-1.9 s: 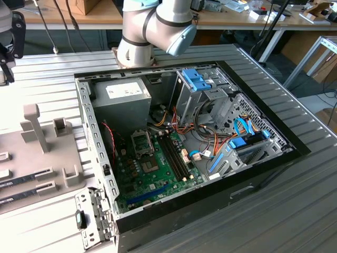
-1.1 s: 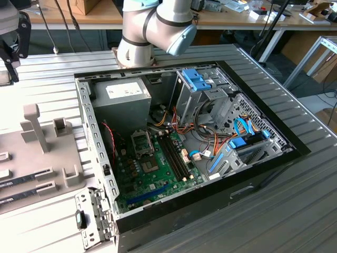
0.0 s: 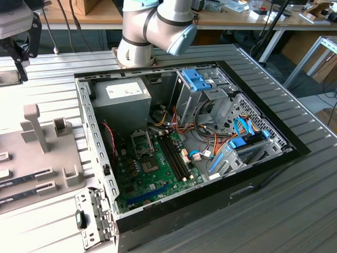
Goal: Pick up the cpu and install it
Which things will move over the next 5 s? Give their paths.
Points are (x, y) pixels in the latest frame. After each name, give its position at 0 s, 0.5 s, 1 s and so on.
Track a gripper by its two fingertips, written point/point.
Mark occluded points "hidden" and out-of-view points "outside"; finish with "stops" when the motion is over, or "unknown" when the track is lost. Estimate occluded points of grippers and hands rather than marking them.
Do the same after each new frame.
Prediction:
square silver cpu: (8, 78) (14, 78) (20, 77) (25, 77) (32, 76) (39, 75) (44, 75) (51, 75) (56, 74) (61, 74) (66, 73)
gripper: (23, 77)/outside (28, 77)/(1, 80) (34, 76)/(7, 80) (40, 76)/(14, 79) (46, 75)/(21, 79) (52, 75)/(27, 78) (58, 74)/(33, 78) (63, 74)/(39, 77) (68, 73)/(44, 77) (73, 73)/(50, 76) (78, 73)/(56, 76)

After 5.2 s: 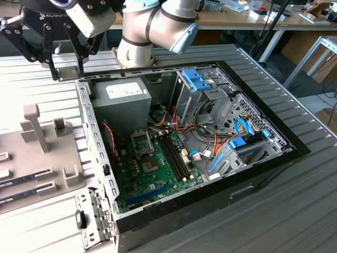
square silver cpu: (68, 73) (72, 73) (77, 72) (81, 72) (84, 72) (86, 72) (89, 72) (93, 72) (97, 72) (107, 71) (117, 71)
gripper: (80, 73)/(57, 76) (84, 72)/(61, 75) (88, 72)/(66, 75) (92, 72)/(70, 75) (94, 72)/(72, 75) (97, 72)/(76, 75) (100, 72)/(79, 75) (103, 72)/(82, 75) (107, 72)/(86, 75) (117, 71)/(97, 74) (126, 71)/(107, 74)

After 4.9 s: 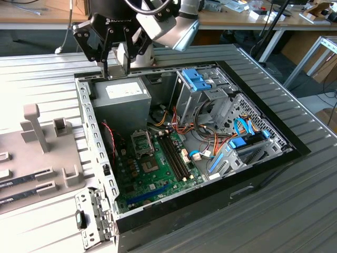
square silver cpu: (117, 71) (120, 71) (122, 72) (124, 72) (127, 73) (129, 74) (131, 74) (132, 75) (134, 76) (135, 76) (137, 77)
gripper: (125, 71)/(106, 74) (128, 71)/(110, 74) (131, 71)/(113, 74) (134, 71)/(116, 74) (137, 71)/(119, 74) (138, 73)/(120, 76) (139, 74)/(121, 77) (140, 75)/(122, 78) (142, 76)/(124, 79) (143, 77)/(125, 79) (145, 77)/(127, 80)

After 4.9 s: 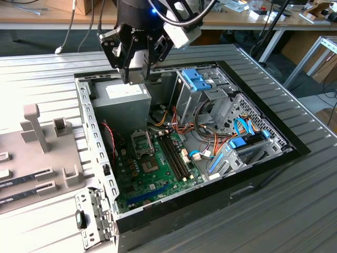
square silver cpu: (136, 77) (139, 78) (141, 79) (143, 80) (146, 80) (149, 81) (152, 81) (154, 82) (157, 82) (159, 82) (162, 83)
gripper: (144, 77)/(127, 80) (146, 78)/(129, 81) (148, 79)/(131, 82) (151, 79)/(133, 82) (153, 80)/(136, 83) (156, 80)/(139, 84) (158, 81)/(142, 84) (161, 81)/(144, 84) (164, 82)/(147, 85) (166, 82)/(150, 85) (168, 82)/(152, 85)

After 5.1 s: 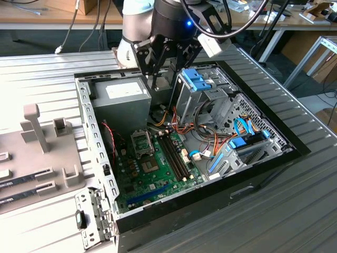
square silver cpu: (162, 83) (165, 83) (167, 84) (170, 85) (172, 85) (174, 86) (175, 86) (178, 86) (180, 87) (182, 87) (184, 87)
gripper: (169, 83)/(153, 86) (171, 83)/(155, 86) (173, 83)/(158, 86) (176, 84)/(160, 87) (178, 84)/(163, 87) (180, 85)/(165, 88) (181, 85)/(166, 88) (183, 85)/(168, 89) (185, 86)/(170, 89) (187, 86)/(173, 89) (190, 87)/(175, 90)

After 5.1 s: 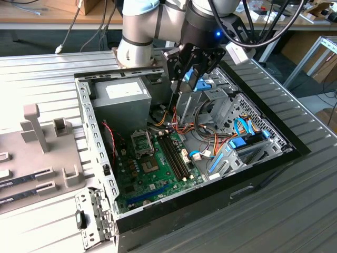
square silver cpu: (185, 87) (187, 88) (189, 88) (191, 88) (193, 89) (195, 90) (197, 90) (200, 90) (203, 91) (205, 91) (208, 92)
gripper: (190, 87)/(176, 90) (192, 87)/(178, 90) (194, 87)/(180, 90) (196, 88)/(182, 91) (198, 88)/(184, 91) (200, 88)/(187, 91) (202, 88)/(189, 91) (205, 89)/(192, 92) (208, 89)/(195, 92) (210, 89)/(197, 92) (212, 90)/(200, 93)

